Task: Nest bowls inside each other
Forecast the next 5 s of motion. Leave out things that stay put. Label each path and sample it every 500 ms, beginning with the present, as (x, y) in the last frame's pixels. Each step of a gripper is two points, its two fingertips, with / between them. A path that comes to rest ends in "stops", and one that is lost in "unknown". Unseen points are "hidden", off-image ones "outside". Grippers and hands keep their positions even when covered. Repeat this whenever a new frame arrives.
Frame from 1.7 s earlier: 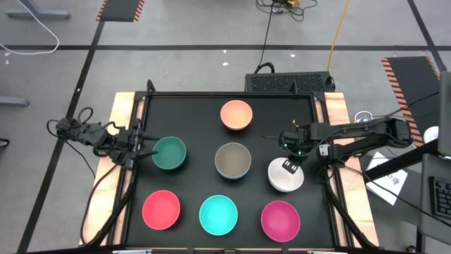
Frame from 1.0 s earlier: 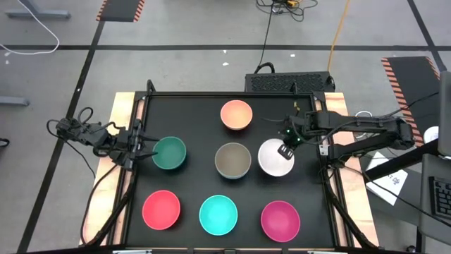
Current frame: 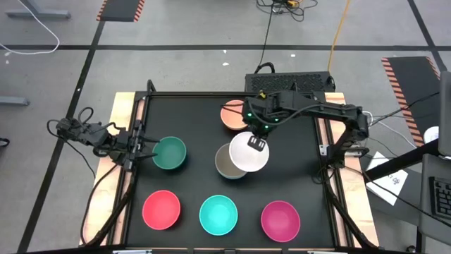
white bowl: (249, 152) (242, 154) (236, 157) (234, 159) stops
left gripper: (160, 141)/(158, 154) (160, 143)/(157, 155) (160, 144)/(157, 156) (160, 144)/(157, 157) (159, 145)/(157, 158) (159, 145)/(156, 159) (159, 145)/(156, 159) (163, 142)/(160, 155) (168, 138)/(166, 151) (161, 128)/(164, 138) (151, 120)/(155, 129)
right gripper: (256, 139)/(255, 143) (248, 140)/(247, 144) (241, 142)/(240, 146) (238, 144)/(237, 148) (237, 145)/(236, 150) (236, 135)/(235, 144) (238, 121)/(237, 134) (259, 129)/(259, 137) (276, 133)/(274, 139) (282, 135)/(280, 142) (284, 137)/(283, 144)

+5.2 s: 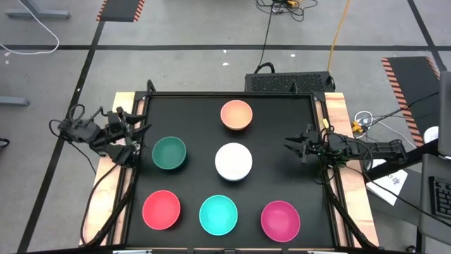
dark green bowl: (169, 153) (169, 153) (169, 153) (169, 153) (169, 153) (169, 153) (169, 153) (169, 153) (173, 151) (191, 142) (207, 140)
left gripper: (147, 116)/(151, 125) (145, 122)/(149, 131) (151, 132)/(154, 143) (157, 137)/(158, 149) (163, 141)/(162, 154) (169, 146)/(166, 159) (171, 150)/(167, 162) (170, 155)/(168, 163) (173, 158)/(172, 162) (186, 150)/(185, 154) (201, 150)/(200, 153)

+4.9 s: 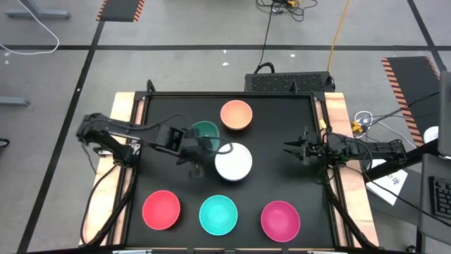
dark green bowl: (203, 138) (225, 149) (233, 160) (233, 163) (232, 159) stops
left gripper: (197, 147)/(195, 151) (218, 159)/(217, 162) (225, 168)/(223, 172) (225, 167)/(222, 175) (221, 147)/(214, 168) (194, 133)/(196, 149) (193, 142)/(192, 156) (187, 144)/(186, 156) (180, 139)/(181, 150) (174, 135)/(175, 146) (174, 137)/(175, 149)
right gripper: (283, 143)/(283, 150) (283, 143)/(283, 150) (283, 143)/(283, 150) (283, 143)/(283, 150) (283, 143)/(283, 150) (283, 143)/(283, 150) (283, 142)/(283, 149) (285, 140)/(284, 147) (287, 131)/(286, 138) (284, 122)/(282, 129) (271, 102)/(269, 108)

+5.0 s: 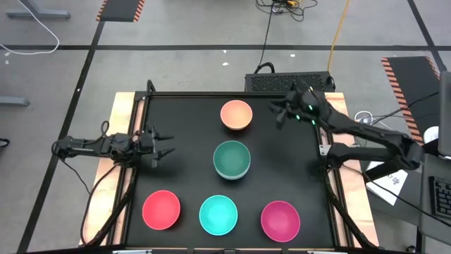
peach bowl: (236, 115) (236, 115) (236, 115) (236, 115) (236, 115) (235, 115) (233, 116) (232, 117) (234, 119) (236, 116) (241, 130)
left gripper: (174, 137)/(175, 149) (175, 139)/(176, 150) (175, 139)/(175, 150) (174, 139)/(175, 150) (175, 141)/(175, 152) (175, 143)/(175, 155) (175, 146)/(174, 157) (175, 148)/(174, 160) stops
right gripper: (271, 102)/(269, 108) (266, 83)/(263, 92) (264, 79)/(258, 89) (258, 85)/(253, 96) (253, 95)/(248, 105) (250, 99)/(246, 107) (246, 103)/(243, 108) (243, 106)/(241, 109) (241, 107)/(239, 109) (244, 104)/(242, 107) (249, 116)/(247, 119)

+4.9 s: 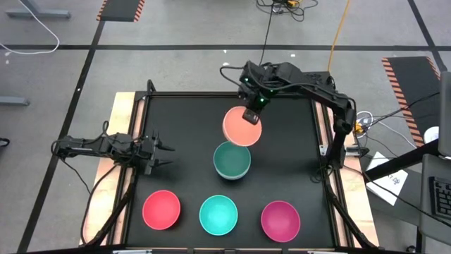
peach bowl: (242, 126) (237, 145) (234, 154) (233, 155) (233, 157) (228, 154) (225, 156) (225, 155) (225, 153) stops
left gripper: (175, 150)/(173, 162) (175, 151)/(173, 163) (175, 153)/(172, 165) (175, 154)/(171, 166) (175, 155)/(171, 167) (175, 155)/(171, 167) (175, 155)/(171, 167) (175, 152)/(171, 164) (175, 149)/(172, 161) (175, 145)/(173, 157) (175, 140)/(174, 152)
right gripper: (251, 112)/(249, 116) (243, 130)/(241, 134) (238, 138)/(236, 142) (235, 139)/(234, 143) (235, 142)/(234, 145) (231, 140)/(230, 144) (229, 142)/(228, 146) (235, 135)/(233, 141) (242, 126)/(240, 135) (249, 126)/(248, 135) (258, 139)/(255, 146)

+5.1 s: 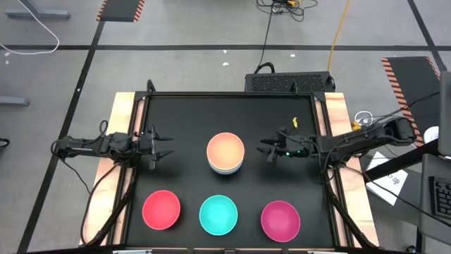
left gripper: (175, 139)/(175, 151) (175, 140)/(175, 152) (171, 142)/(169, 155) (158, 149)/(151, 163) (164, 140)/(161, 155) (159, 172)/(147, 183) (157, 189)/(142, 198) (158, 193)/(144, 200) (157, 195)/(145, 199) (157, 198)/(146, 199) (156, 198)/(149, 200)
right gripper: (260, 141)/(256, 148) (262, 140)/(260, 149) (263, 140)/(262, 148) (266, 139)/(265, 147) (266, 140)/(265, 148) (266, 141)/(264, 149) (266, 143)/(264, 151) (266, 144)/(264, 152) stops

